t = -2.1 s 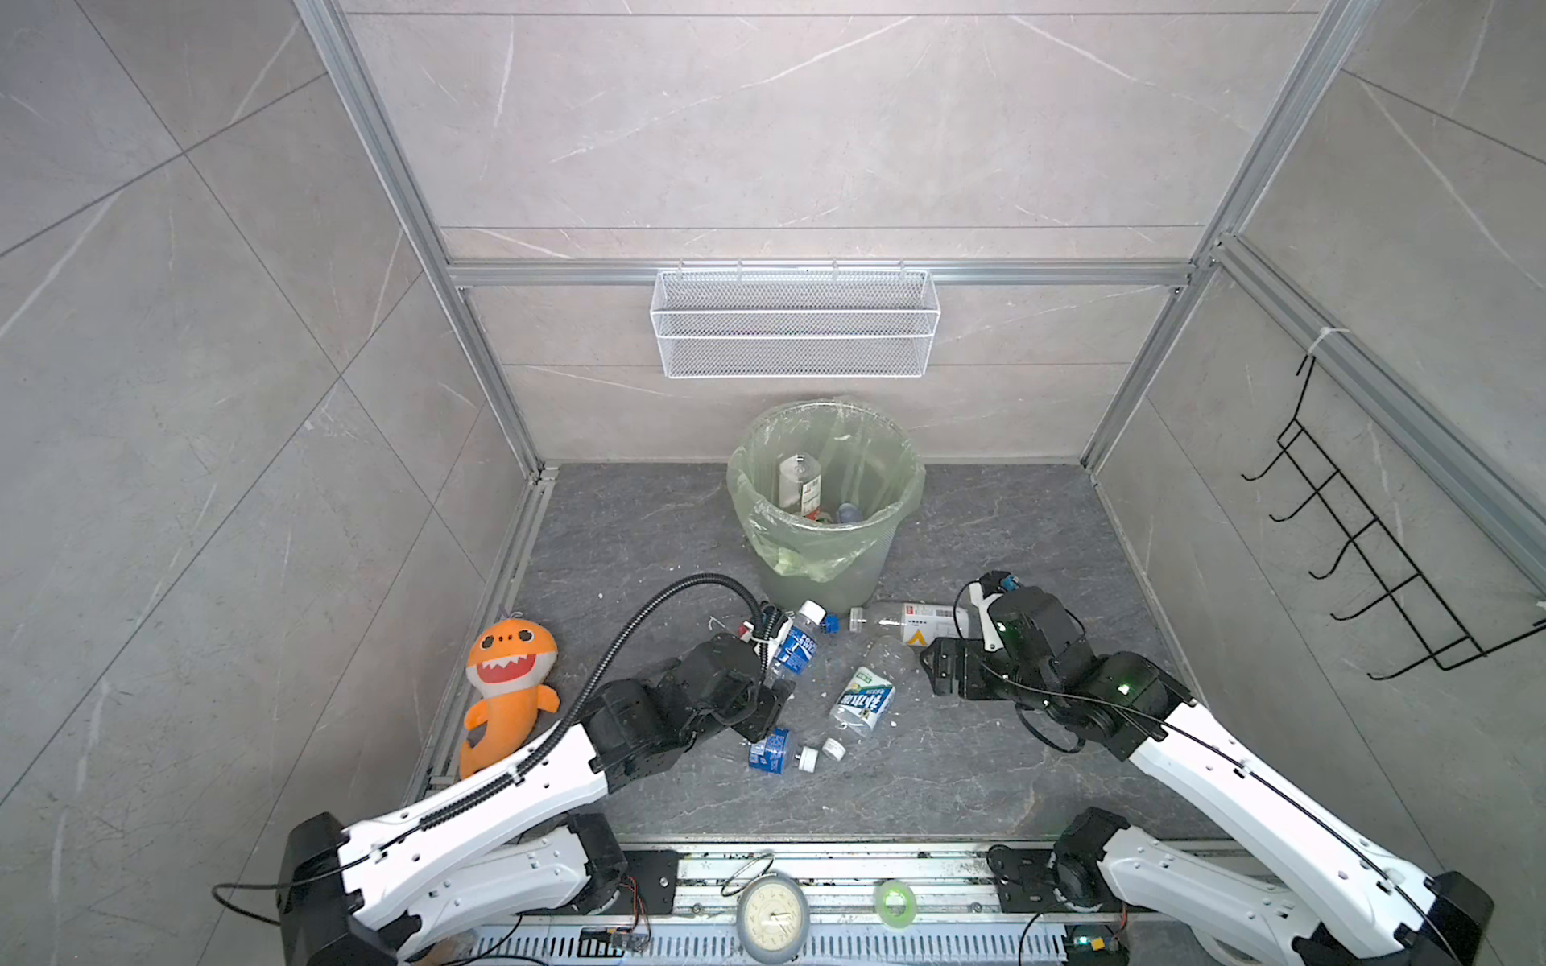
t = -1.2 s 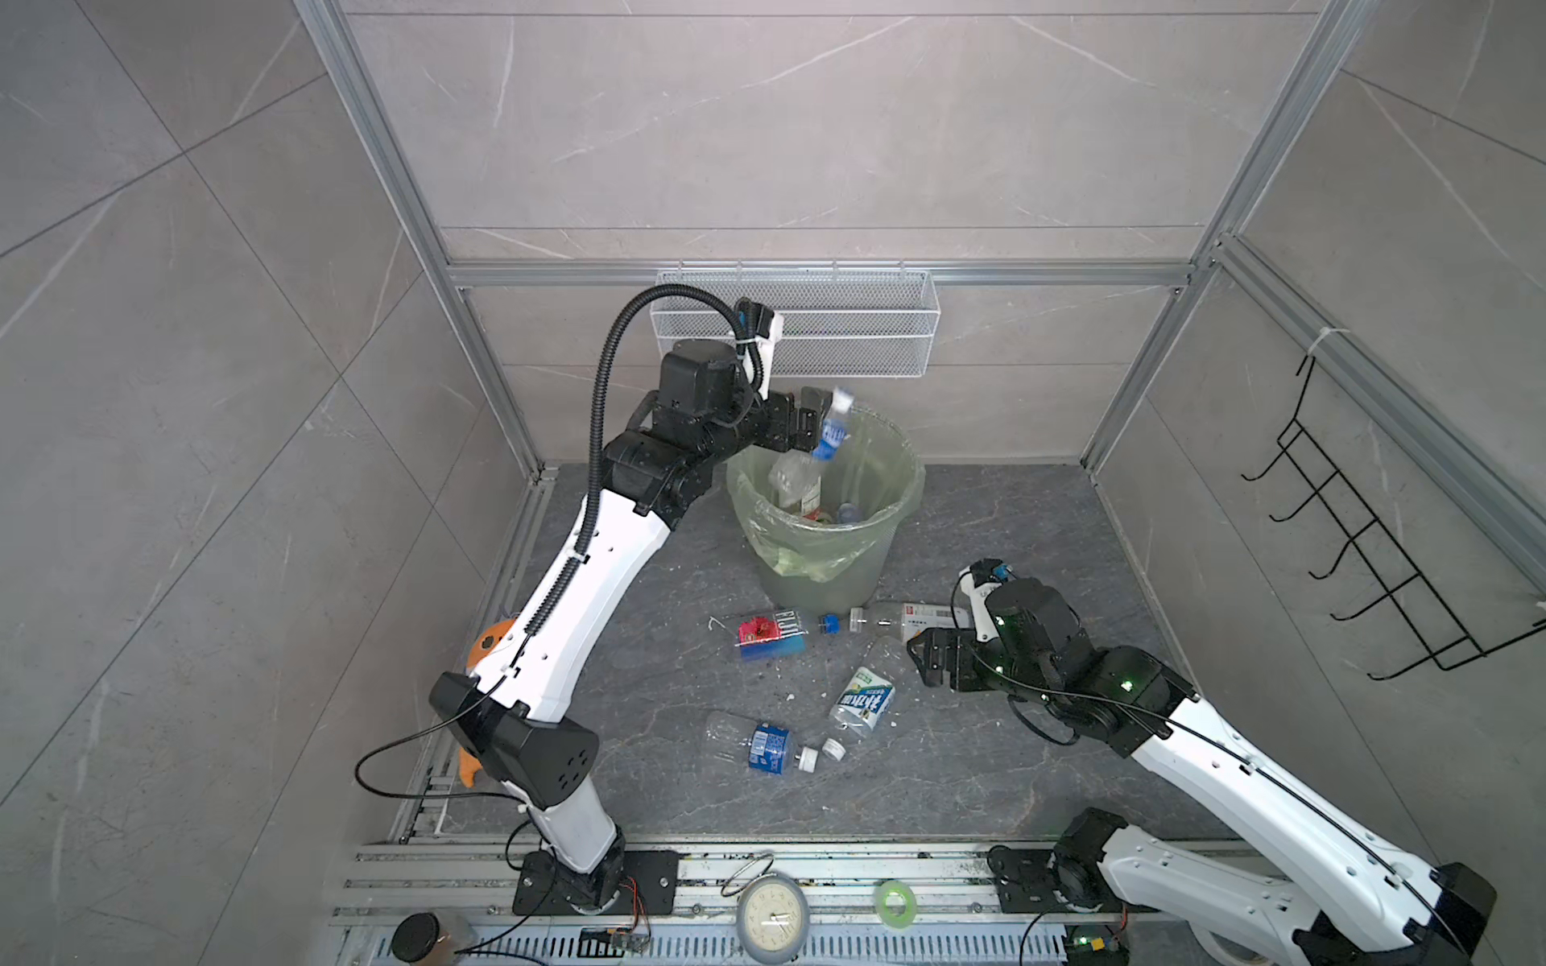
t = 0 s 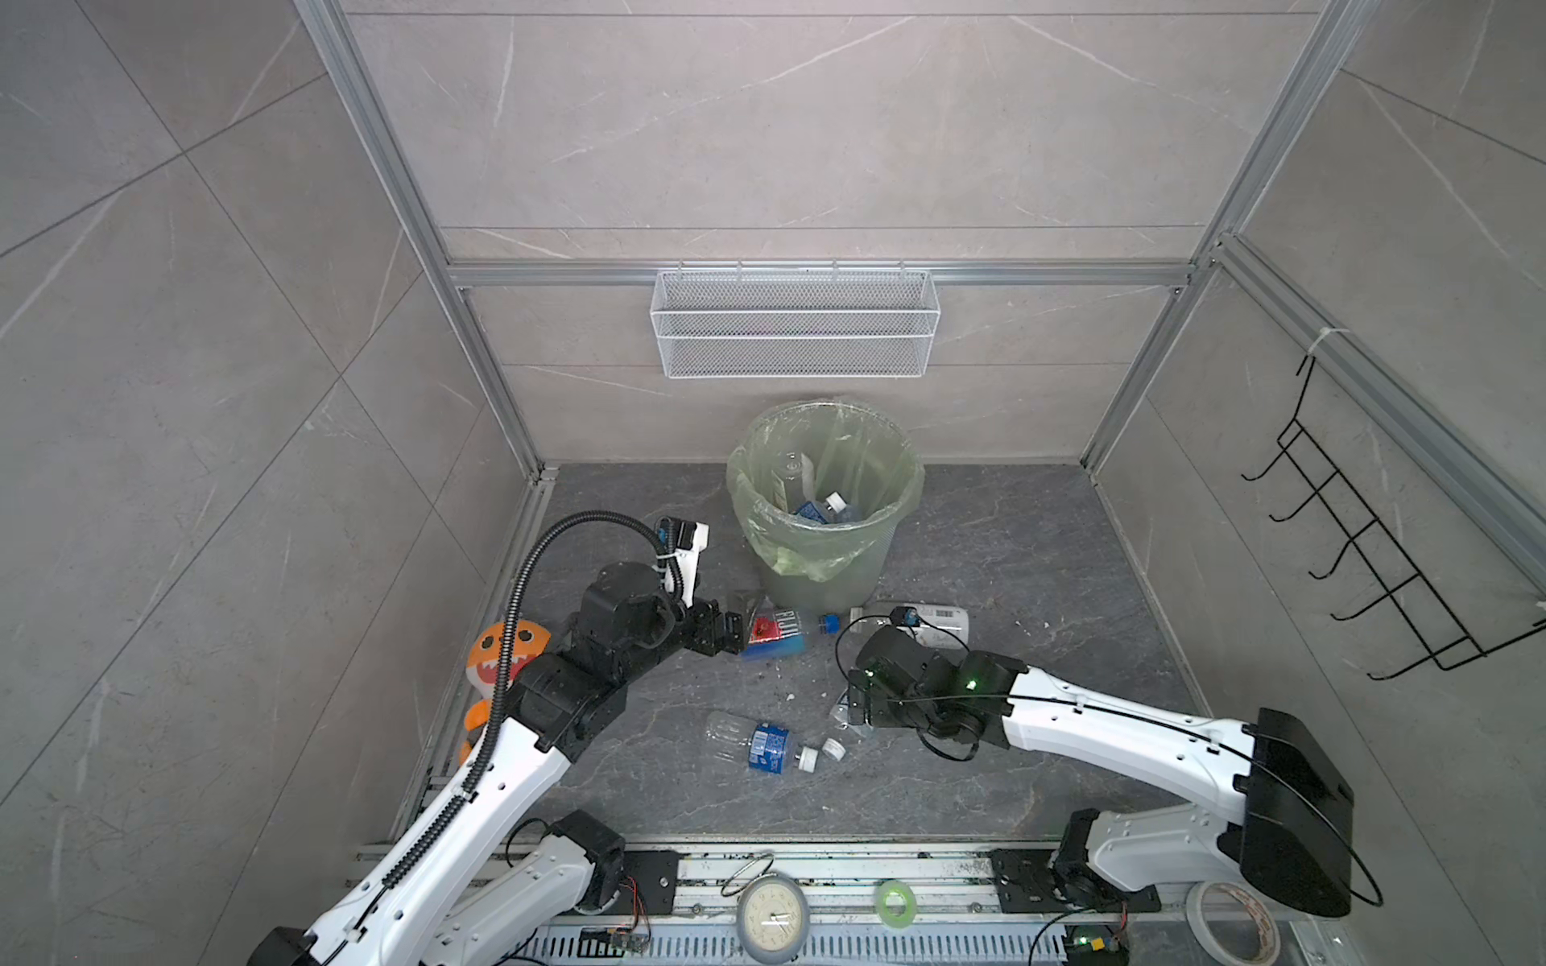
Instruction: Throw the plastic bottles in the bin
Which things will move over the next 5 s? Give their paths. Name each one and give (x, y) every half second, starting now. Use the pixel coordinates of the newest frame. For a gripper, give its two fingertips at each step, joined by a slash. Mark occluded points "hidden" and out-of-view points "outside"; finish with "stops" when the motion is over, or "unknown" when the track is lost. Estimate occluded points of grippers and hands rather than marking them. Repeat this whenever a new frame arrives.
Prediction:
green-and-white-label bottle: (858, 708) (858, 708) (864, 712) (870, 717) (876, 718) (882, 719) (891, 714) (916, 684) (918, 560) (848, 488) (839, 500)
robot's left gripper: (702, 578)/(763, 594) (703, 642)/(760, 651) (711, 648)/(767, 656) (715, 647)/(771, 655) (721, 649)/(777, 658) (724, 649)/(780, 658) (730, 652)/(785, 663) (737, 658)/(792, 671) (736, 659)/(792, 672) (731, 661)/(787, 675) (720, 677)/(777, 693)
robot's right gripper: (849, 695)/(913, 696) (840, 696)/(902, 699) (835, 687)/(896, 691) (853, 691)/(902, 687) (853, 700)/(906, 692) (859, 714)/(906, 705) (864, 709)/(900, 702) (892, 695)/(927, 684) (891, 531)/(933, 516) (813, 380)/(885, 373) (867, 419)/(941, 408)

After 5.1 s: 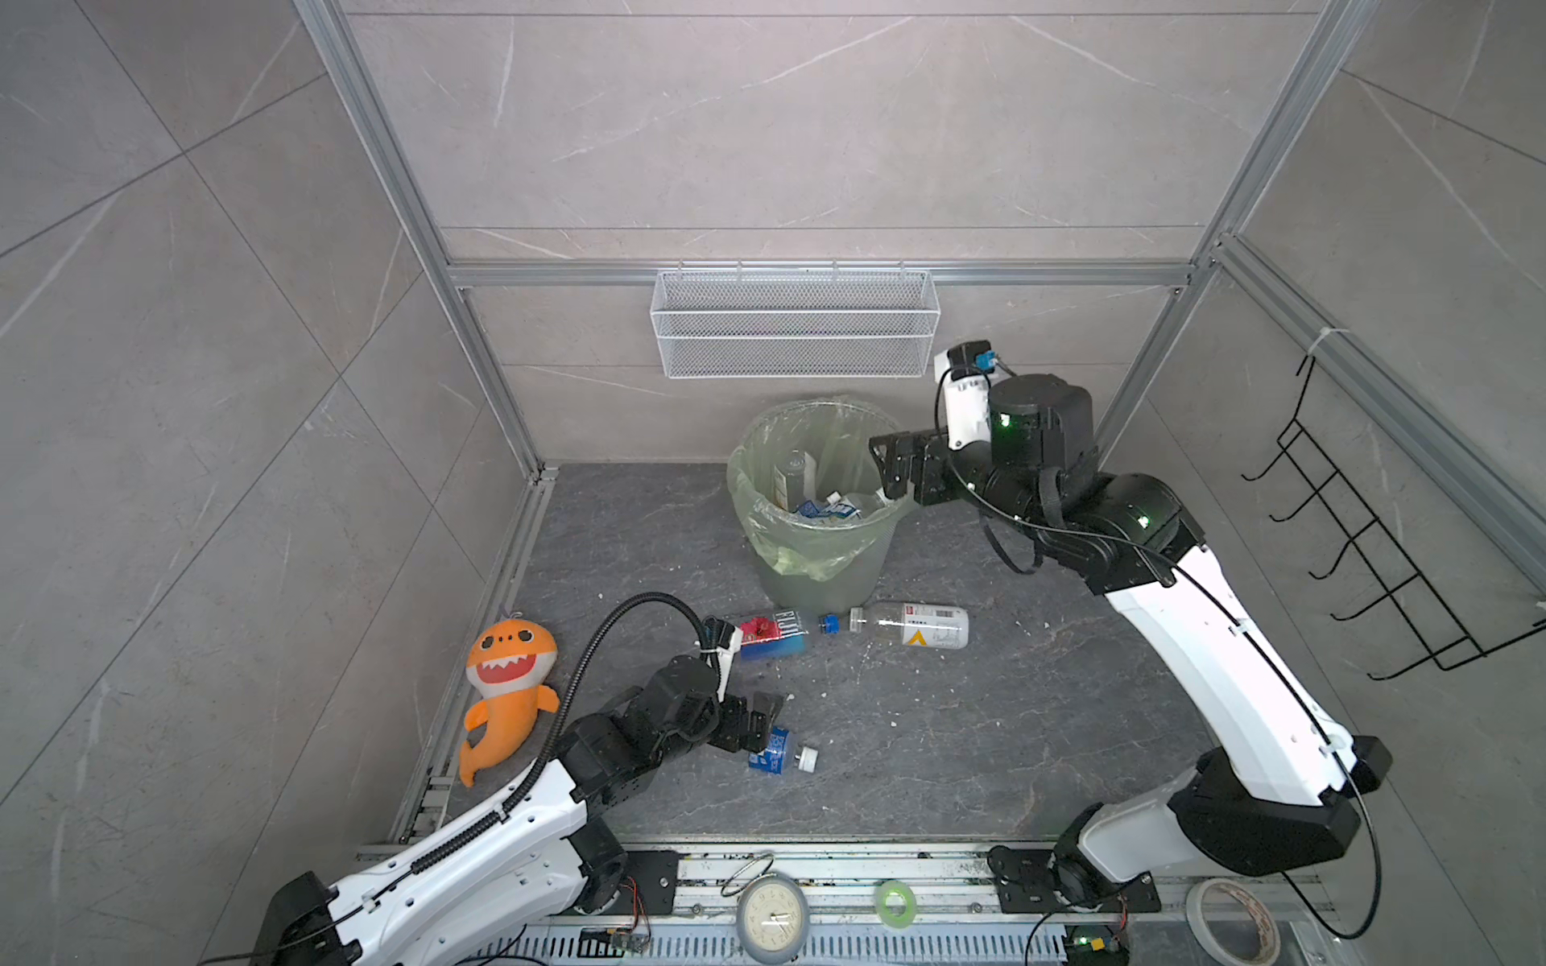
blue-label bottle with white cap: (758, 744) (758, 744) (758, 744) (758, 737) (762, 730) (767, 724) (773, 717) (751, 721) (732, 697) (733, 625) (786, 456)
robot's left gripper: (722, 684)/(780, 702) (732, 711)/(795, 723) (720, 740)/(784, 729) (720, 748)/(782, 732) (731, 726)/(792, 720) (745, 715)/(800, 720) (754, 711)/(794, 716) (738, 717)/(775, 723) (720, 690)/(760, 699) (708, 644)/(751, 659) (785, 405)/(836, 416)
robot's right gripper: (871, 444)/(943, 430) (874, 541)/(939, 524) (871, 559)/(934, 542) (869, 567)/(930, 551) (876, 578)/(937, 563) (884, 594)/(945, 581) (886, 604)/(947, 592) (895, 619)/(957, 608) (901, 631)/(962, 622) (899, 631)/(960, 622) (893, 616)/(953, 608)

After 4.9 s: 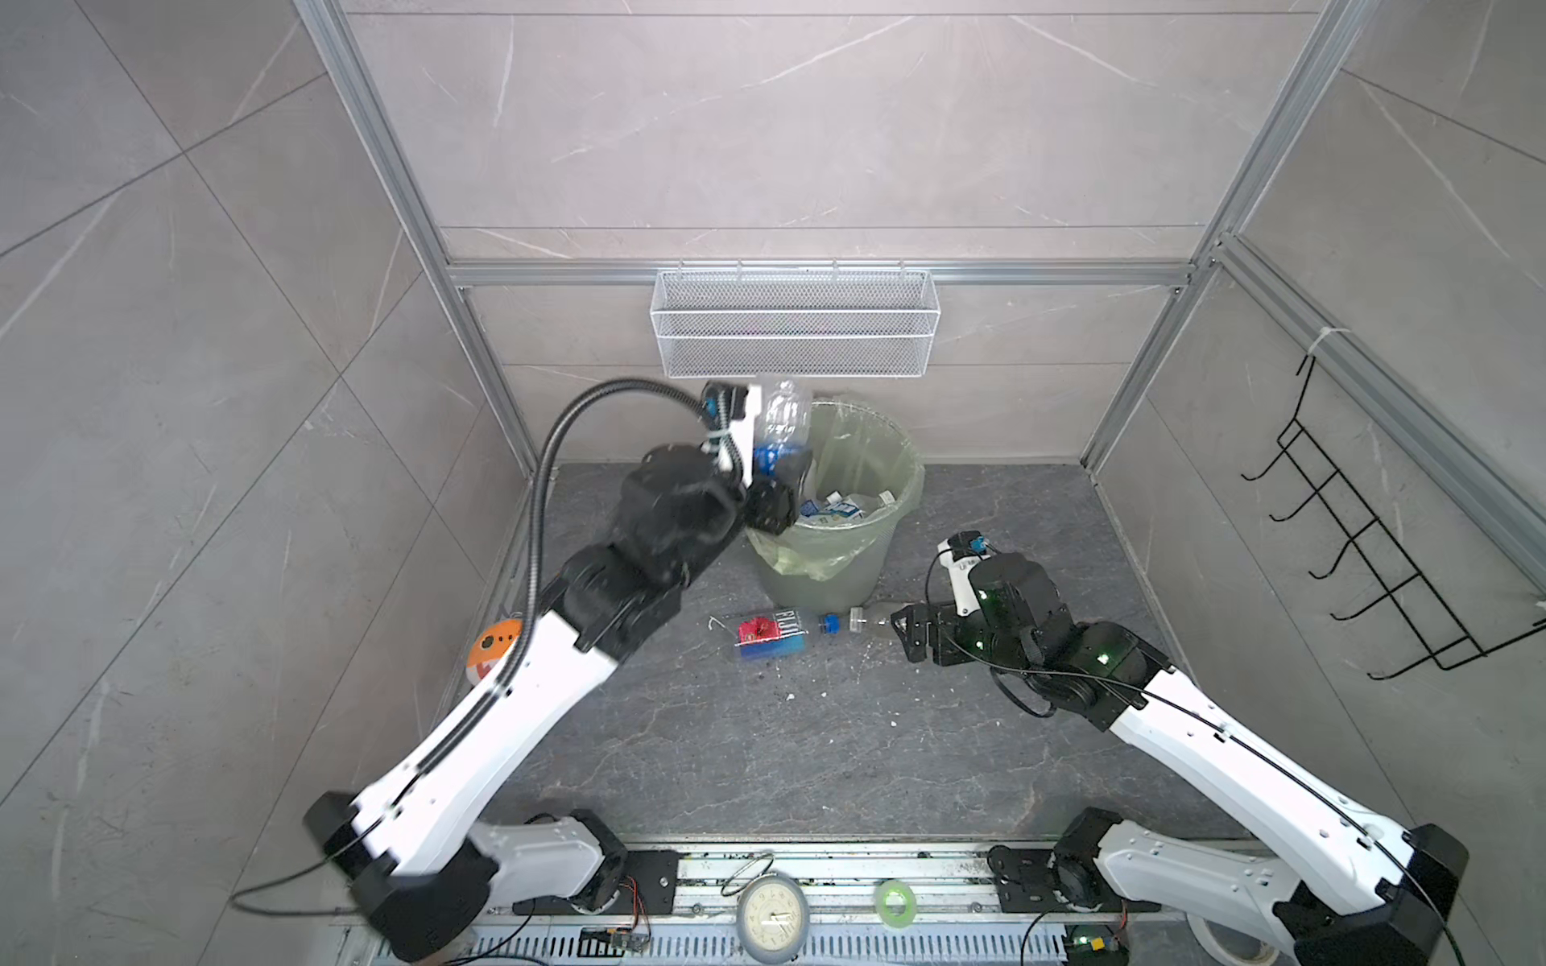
blue-label bottle with white cap: (778, 447) (821, 495) (805, 487) stops
white-and-yellow-label bottle: (913, 625) (913, 625) (913, 625) (913, 625) (913, 625) (913, 635) (903, 655) (884, 667) (896, 664) (913, 667) (917, 662)
robot's left gripper: (762, 443)/(811, 455) (781, 422)/(845, 435) (727, 453)/(796, 469) (698, 574)/(761, 580) (694, 623)/(754, 625) (699, 630)/(758, 631) (703, 635)/(761, 636) (703, 638)/(761, 639) stops
robot's right gripper: (893, 619)/(953, 610) (906, 614)/(967, 607) (886, 630)/(945, 616) (880, 626)/(936, 610) (885, 609)/(939, 594) (880, 617)/(931, 607) (865, 649)/(916, 633) (866, 678)/(916, 659) (872, 674)/(913, 662) (891, 677)/(927, 667) (895, 688)/(932, 675)

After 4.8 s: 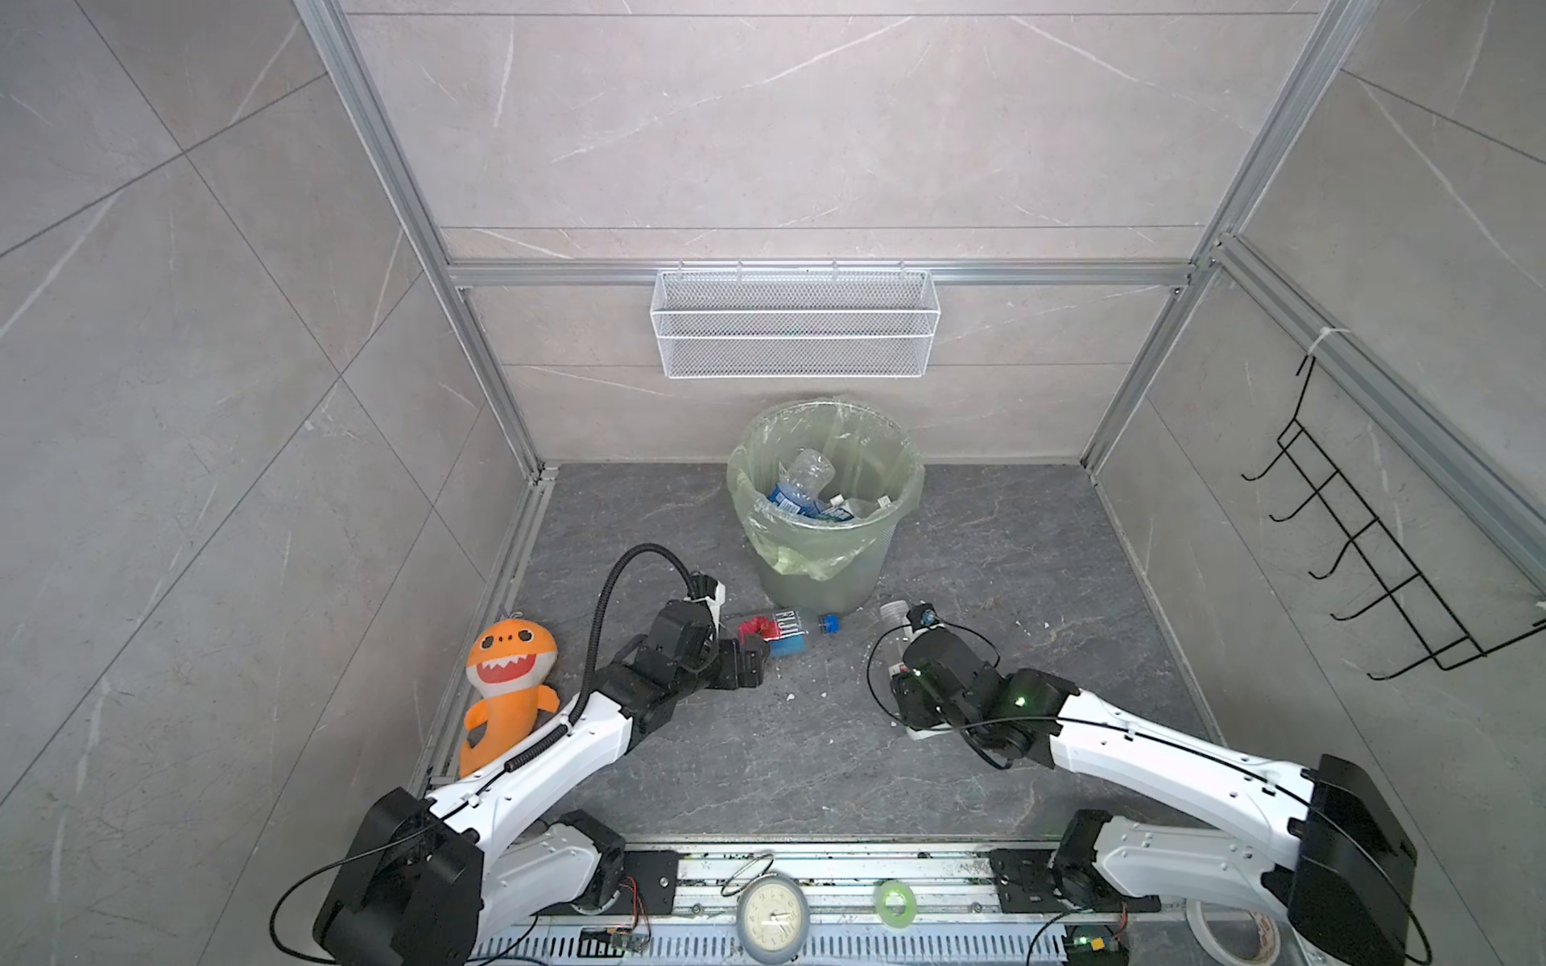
white-and-yellow-label bottle: (916, 669) (920, 652) (870, 377) (860, 419) (850, 461) stops
red-flower bottle with blue cap: (780, 633) (780, 633) (780, 633) (780, 633) (780, 633) (780, 633) (789, 643) (798, 653) (799, 660) (784, 659) (774, 621)
robot's left gripper: (712, 647)/(768, 649) (713, 642)/(769, 644) (717, 642)/(772, 644) (712, 639)/(768, 642) (724, 630)/(778, 640) (746, 612)/(794, 634) (758, 631)/(802, 656) (769, 657)/(805, 682) (778, 669)/(806, 692) (758, 669)/(789, 691) (742, 653)/(775, 674)
robot's right gripper: (894, 686)/(930, 675) (901, 671)/(939, 656) (834, 408)/(903, 397) (827, 415)/(900, 400) (886, 523)/(956, 509) (905, 557)/(974, 545) (910, 563)/(979, 552) (911, 570)/(981, 561) (918, 585)/(987, 576) (919, 622)/(986, 612) (914, 626)/(978, 616)

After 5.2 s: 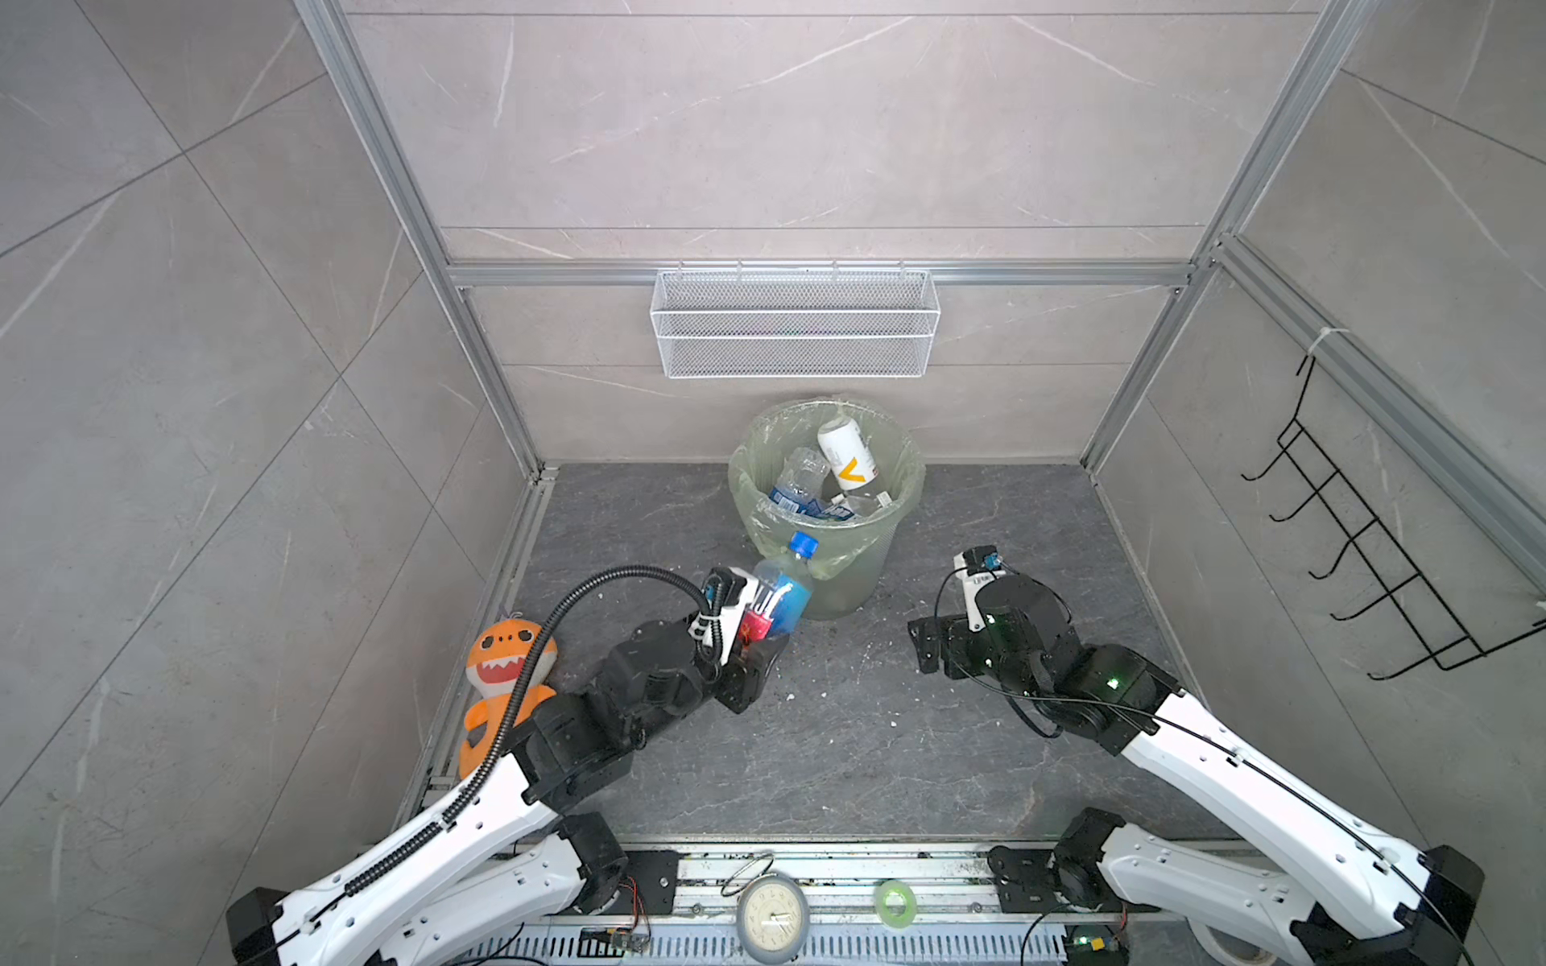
red-flower bottle with blue cap: (775, 597) (821, 403) (856, 467) (867, 454) stops
robot's left gripper: (751, 614)/(786, 636) (791, 413)/(852, 435) (764, 431)/(828, 455) (708, 480)/(771, 488) (651, 547)/(712, 537) (635, 604)/(697, 599) (601, 591)/(663, 587) (588, 600)/(649, 595) (579, 623)/(637, 615) (583, 610)/(640, 603) (587, 610)/(643, 605)
robot's right gripper: (910, 627)/(973, 617) (906, 612)/(969, 603) (914, 611)/(978, 603) (916, 601)/(983, 595) (943, 582)/(1009, 588) (944, 584)/(1007, 592) (954, 578)/(1016, 582) (964, 587)/(1027, 589) (971, 583)/(1034, 584) (964, 590)/(1026, 587) (962, 593)/(1021, 588)

